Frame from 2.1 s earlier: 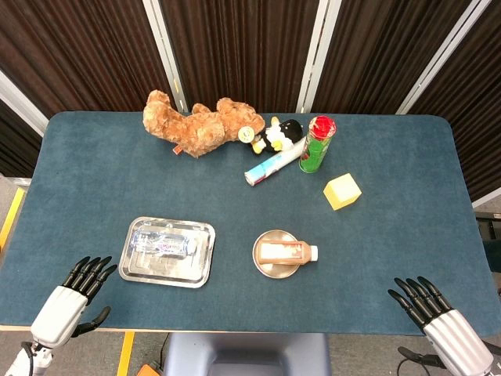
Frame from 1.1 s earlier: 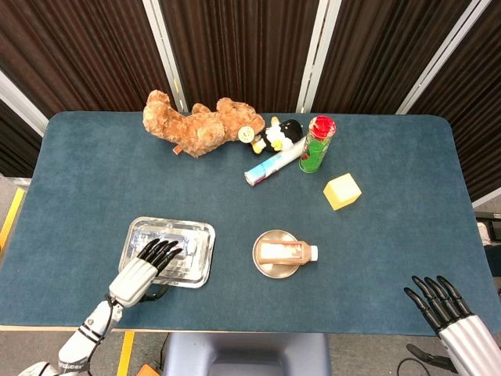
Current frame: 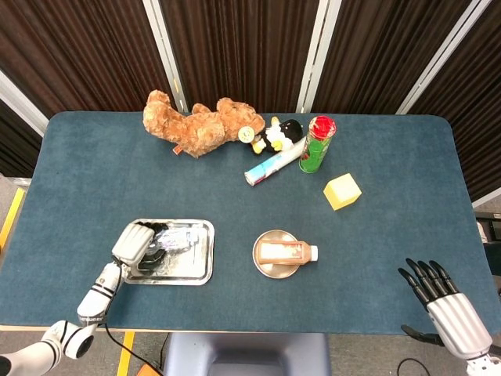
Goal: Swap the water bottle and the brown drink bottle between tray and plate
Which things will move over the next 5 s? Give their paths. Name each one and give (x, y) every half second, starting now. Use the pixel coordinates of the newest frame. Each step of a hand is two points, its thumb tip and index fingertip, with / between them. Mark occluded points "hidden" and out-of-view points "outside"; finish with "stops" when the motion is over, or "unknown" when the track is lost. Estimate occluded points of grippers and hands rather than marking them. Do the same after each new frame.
clear water bottle: (168, 239) (202, 212) (238, 201) (241, 197) (239, 202) (237, 206) stops
brown drink bottle: (287, 253) (287, 253) (287, 253) (287, 253) (287, 253) (287, 253) (287, 253) (287, 255) (275, 270) (256, 289) (245, 301)
left robot hand: (164, 251)/(168, 228) (196, 224)/(202, 199) (231, 213)/(239, 189) (236, 215)/(244, 182) (203, 243)/(221, 209) (120, 265)/(126, 225) (83, 271)/(82, 229) (82, 270)/(81, 227) (80, 269)/(78, 226) (77, 267)/(74, 225) (74, 266)/(70, 224)
right robot hand: (402, 327)/(398, 269) (403, 309)/(404, 252) (406, 301)/(409, 245) (405, 302)/(407, 246) (370, 296)/(367, 242) (313, 287)/(302, 237) (277, 274)/(266, 232) (271, 267)/(266, 234) (260, 280)/(254, 250) (243, 300)/(232, 271) (237, 302)/(223, 272)

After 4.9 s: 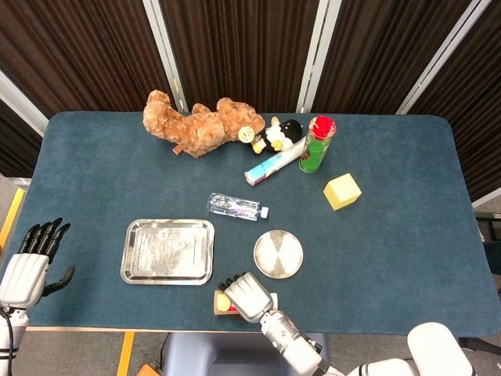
clear water bottle: (236, 207) (236, 207) (236, 207) (237, 207) (237, 206) (238, 207) (291, 243) (290, 255) stops
left robot hand: (74, 266)/(70, 224) (74, 266)/(70, 223) (74, 263)/(70, 220) (71, 260)/(68, 218) (72, 261)/(69, 219) (76, 262)/(73, 221) (85, 266)/(85, 225) (86, 267)/(87, 226) (86, 267)/(87, 226) (107, 280)/(112, 239) (175, 321)/(194, 282)
right robot hand: (233, 309)/(219, 285) (249, 284)/(232, 236) (241, 237)/(235, 189) (238, 226)/(233, 184) (238, 220)/(238, 190) (240, 222)/(242, 191) (296, 258)/(294, 226) (295, 268)/(292, 238) (300, 274)/(288, 229) (334, 282)/(329, 229) (369, 292)/(374, 235)

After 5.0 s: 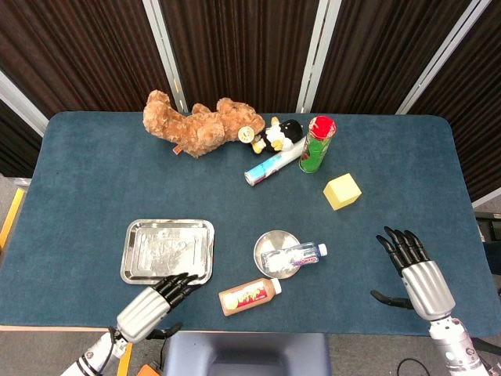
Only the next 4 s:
brown drink bottle: (249, 296) (249, 296) (249, 296) (248, 293) (242, 286) (209, 259) (179, 242) (172, 242) (172, 243)
left robot hand: (181, 324)/(200, 285) (224, 338)/(247, 300) (237, 322)/(258, 286) (238, 314)/(254, 280) (231, 307)/(246, 273) (198, 278)/(214, 247) (166, 259)/(185, 231) (156, 257)/(175, 226) (132, 266)/(142, 228)
right robot hand: (371, 292)/(377, 236) (373, 298)/(377, 240) (373, 298)/(376, 240) (371, 299)/(374, 241) (369, 300)/(370, 243) (365, 304)/(364, 247) (364, 303)/(363, 248) (362, 306)/(360, 250) (368, 305)/(366, 250)

